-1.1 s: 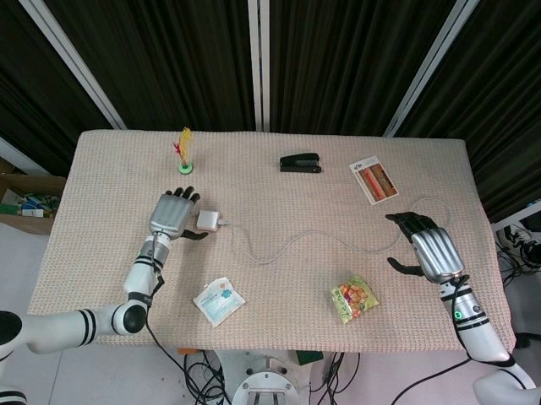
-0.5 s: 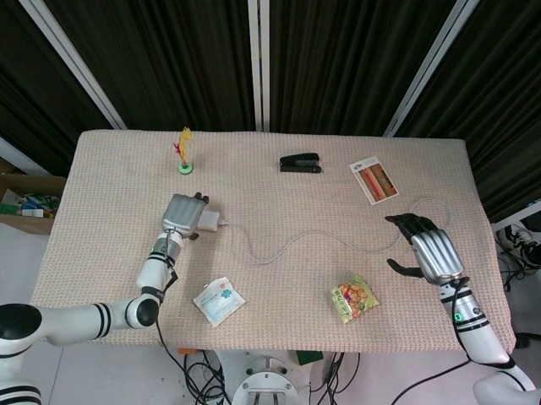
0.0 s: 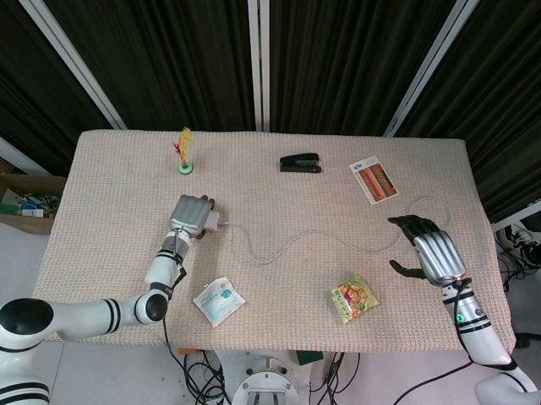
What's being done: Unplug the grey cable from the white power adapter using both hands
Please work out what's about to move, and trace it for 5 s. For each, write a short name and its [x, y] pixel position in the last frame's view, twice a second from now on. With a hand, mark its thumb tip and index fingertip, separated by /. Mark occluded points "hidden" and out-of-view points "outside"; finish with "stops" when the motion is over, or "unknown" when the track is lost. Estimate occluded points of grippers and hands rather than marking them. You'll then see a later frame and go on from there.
white power adapter: [208, 220] [209, 220] [209, 220] [216, 220] [233, 222] [257, 224] [265, 223] [268, 222] [270, 222] [265, 219] [238, 215]
grey cable: [341, 239] [341, 239] [341, 239] [344, 240] [353, 240] [362, 240] [364, 240] [366, 240] [367, 240] [367, 240] [371, 238]
left robot hand: [204, 233]/[212, 202] [204, 232]/[210, 202] [205, 231]/[207, 205] [213, 230]/[216, 208] [230, 234]/[232, 210] [254, 237]/[255, 213] [262, 235]/[263, 211] [267, 234]/[267, 210] [268, 234]/[269, 210] [262, 231]/[263, 207] [236, 227]/[236, 203]
right robot hand: [391, 261]/[388, 219] [391, 261]/[388, 219] [389, 259]/[387, 219] [383, 257]/[380, 216] [336, 241]/[331, 201] [284, 230]/[284, 206] [287, 231]/[290, 213] [283, 229]/[285, 217] [282, 228]/[284, 218] [284, 226]/[286, 218] [304, 217]/[307, 210]

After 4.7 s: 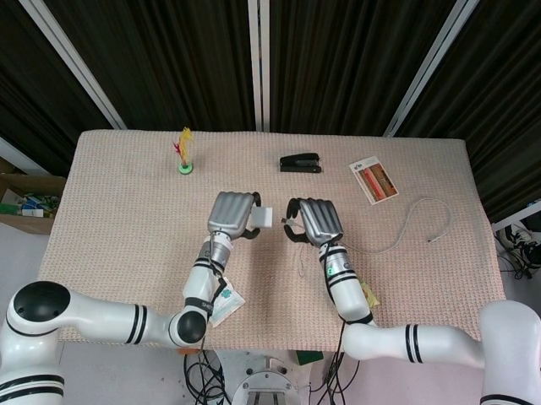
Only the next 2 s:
white power adapter: [261, 217] [223, 213] [216, 218] stops
left robot hand: [259, 229]/[259, 205] [221, 225]/[221, 202] [213, 229]/[213, 201] [178, 223]/[172, 181] [94, 269]/[81, 226]
right robot hand: [286, 225]/[287, 218] [317, 212]/[320, 204] [320, 210]/[320, 202] [331, 212]/[336, 158] [427, 251]/[447, 197]

